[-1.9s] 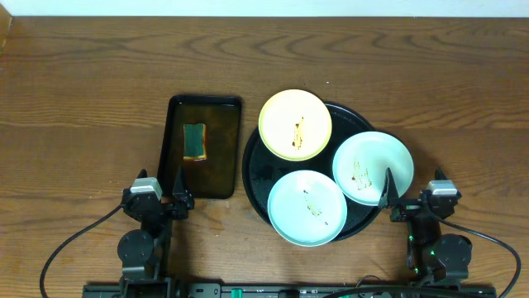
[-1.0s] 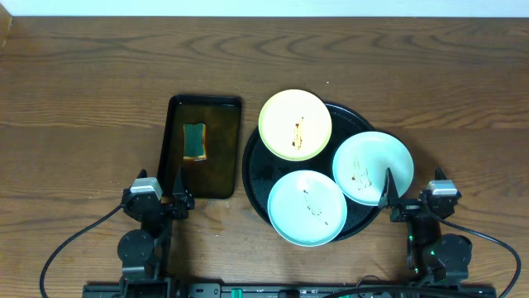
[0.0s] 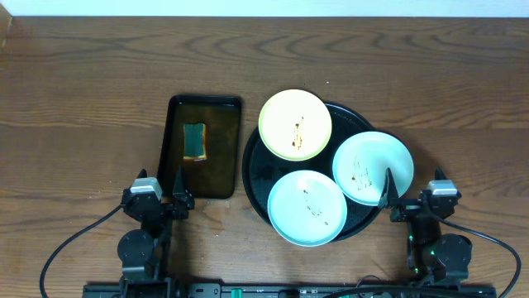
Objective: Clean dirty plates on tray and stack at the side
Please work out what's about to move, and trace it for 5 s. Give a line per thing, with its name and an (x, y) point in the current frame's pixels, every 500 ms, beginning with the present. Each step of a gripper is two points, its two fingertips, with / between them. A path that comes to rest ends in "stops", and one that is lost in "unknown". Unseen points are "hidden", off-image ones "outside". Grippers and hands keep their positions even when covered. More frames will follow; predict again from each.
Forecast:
robot's left gripper: (149, 173)/(181, 169) (149, 173)/(181, 169) (149, 173)/(180, 169) (149, 173)/(180, 169) (149, 173)/(180, 169) (149, 173)/(181, 169) (149, 173)/(181, 169) (153, 179)/(183, 174) (157, 156)/(188, 147) (168, 139)/(196, 130) (184, 146)/(206, 141)
robot's right gripper: (389, 170)/(434, 169) (389, 170)/(434, 169) (389, 170)/(434, 169) (392, 166)/(436, 167) (396, 141)/(443, 142) (388, 144)/(432, 146) (386, 151)/(431, 153) (389, 153)/(433, 158) (395, 153)/(439, 160) stops

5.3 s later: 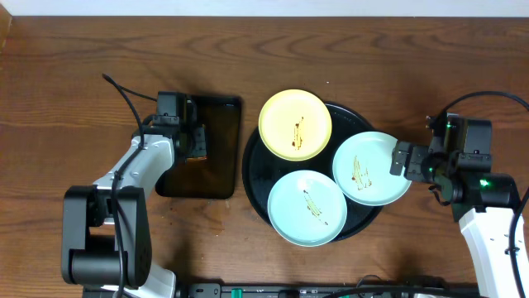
green and orange sponge: (194, 142) (194, 141) (191, 138) (188, 134) (187, 128) (181, 103) (194, 127) (235, 136) (305, 137) (351, 162) (355, 175)
pale green plate: (373, 168) (373, 168) (373, 168) (371, 167) (365, 163) (365, 163) (365, 163) (365, 163) (362, 165) stops
light blue plate: (307, 208) (307, 208) (307, 208) (305, 208) (303, 208) (303, 208) (303, 208) (303, 208) (299, 207) (294, 207) (293, 206)
robot's left gripper: (189, 146)/(200, 144) (193, 145)/(195, 145) (186, 140)/(188, 140) (186, 143)/(188, 143) (183, 133)/(185, 133) (176, 111)/(177, 111) (193, 139)/(194, 139) (223, 142)/(224, 142) (310, 139)/(312, 139) (356, 175)/(358, 176) (348, 176)/(349, 177)
robot's right gripper: (394, 152)/(438, 160) (395, 156)/(437, 163) (402, 156)/(434, 164) (396, 166)/(407, 169) (401, 167)/(401, 167) (401, 167)/(401, 167) (401, 168)/(401, 168) (401, 168)/(401, 168) (395, 168)/(395, 168) stops

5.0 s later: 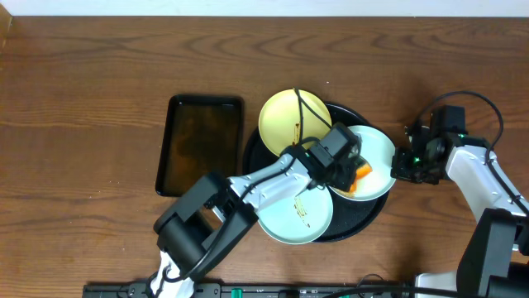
green and orange sponge: (355, 175) (333, 149) (299, 135) (269, 134) (240, 134) (210, 133) (210, 133) (211, 134) (214, 135) (239, 145) (269, 170)
pale green plate: (358, 163) (358, 164) (358, 165) (362, 156) (366, 148) (370, 140) (378, 127) (403, 130) (439, 143) (435, 149) (431, 149)
robot's left gripper: (348, 176)/(349, 177) (333, 157)/(335, 157) (292, 143)/(294, 143) (214, 132)/(215, 131) (205, 132)/(206, 132) (205, 133)/(206, 133) (205, 134)/(206, 133) (205, 134)/(207, 133) (208, 135)/(210, 134) (233, 144)/(235, 144) (268, 173)/(269, 173)
robot's right gripper: (394, 171)/(394, 171) (394, 172)/(394, 172) (390, 167)/(397, 169) (391, 168)/(391, 168) (417, 144)/(417, 144) (409, 134)/(409, 134) (404, 125)/(404, 125) (453, 139)/(453, 139) (489, 160)/(492, 162) (384, 161)/(396, 167) (330, 199)/(344, 200)

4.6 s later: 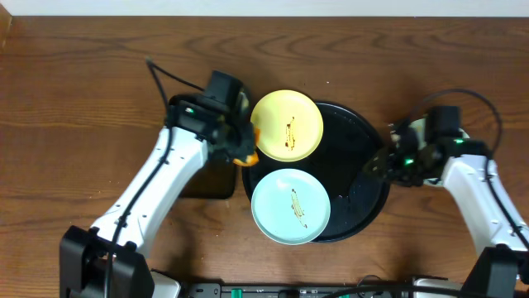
green and orange sponge: (246, 148) (275, 175) (295, 194) (306, 204) (293, 182) (279, 160) (246, 147) (215, 139) stops
light blue plate: (291, 206) (291, 206) (293, 206) (295, 205) (297, 202) (300, 198) (323, 172) (347, 145) (360, 133) (399, 123) (432, 134)
robot's left gripper: (244, 149)/(245, 149) (272, 177)/(274, 177) (289, 199)/(291, 199) (307, 214)/(309, 214) (286, 186)/(287, 186) (276, 173)/(277, 173) (236, 158)/(237, 158) (209, 148)/(210, 148) stops
robot's right gripper: (366, 168)/(379, 172) (326, 205)/(340, 205) (328, 208)/(328, 208) (328, 204)/(328, 204) (330, 206)/(330, 206) (334, 202)/(334, 202) (350, 170)/(350, 170) (382, 132)/(382, 132) (386, 121)/(386, 121) (436, 120)/(436, 120) (482, 148)/(482, 148)

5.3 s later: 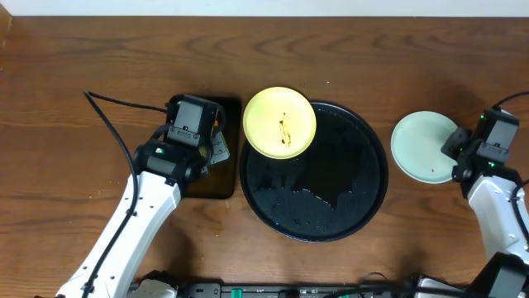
green and orange sponge: (211, 137) (214, 134) (218, 132) (237, 138) (285, 153) (313, 171) (308, 169) (292, 158) (252, 151) (206, 145) (203, 148)
yellow plate: (279, 123) (279, 123) (280, 130) (286, 148) (300, 165) (302, 168) (301, 168) (301, 168) stops
robot's left gripper: (208, 147)/(209, 146) (210, 144)/(211, 143) (216, 141)/(218, 141) (224, 143)/(225, 143) (279, 160)/(280, 160) (317, 177)/(319, 177) (317, 182)/(318, 182) (286, 158)/(287, 158) (246, 145)/(247, 144) (200, 146)/(202, 146) (183, 161)/(208, 151)
robot's right gripper: (461, 136)/(472, 142) (347, 116)/(364, 115) (308, 127)/(320, 127) (316, 142)/(316, 142) (335, 166)/(335, 166) (336, 168)/(336, 168) (336, 169)/(336, 169) (336, 170)/(336, 170) (334, 166)/(334, 166) stops

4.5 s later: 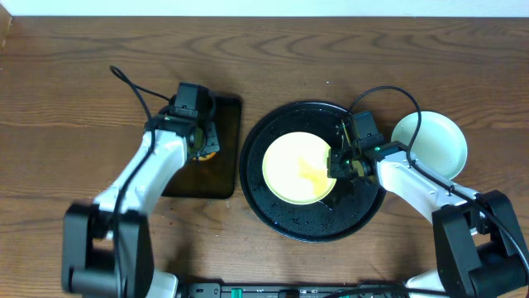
yellow plate: (299, 168) (298, 165) (304, 157) (333, 129) (348, 116) (387, 111) (446, 126) (429, 146) stops
robot's left gripper: (200, 146)/(202, 146) (183, 161)/(208, 151) (184, 147)/(211, 138) (184, 148)/(211, 139) (184, 148)/(211, 139) (184, 148)/(212, 138) (184, 148)/(212, 138) (182, 167)/(211, 156) (169, 181)/(201, 174) (158, 193)/(192, 191) (158, 193)/(192, 191)
robot's right gripper: (334, 165)/(334, 165) (334, 164)/(334, 164) (334, 153)/(334, 153) (380, 112)/(380, 112) (368, 101)/(368, 101) (429, 107)/(429, 107) (483, 135)/(488, 138) (431, 138)/(453, 147) (398, 167)/(442, 176) (398, 188)/(442, 198) (405, 186)/(452, 195)

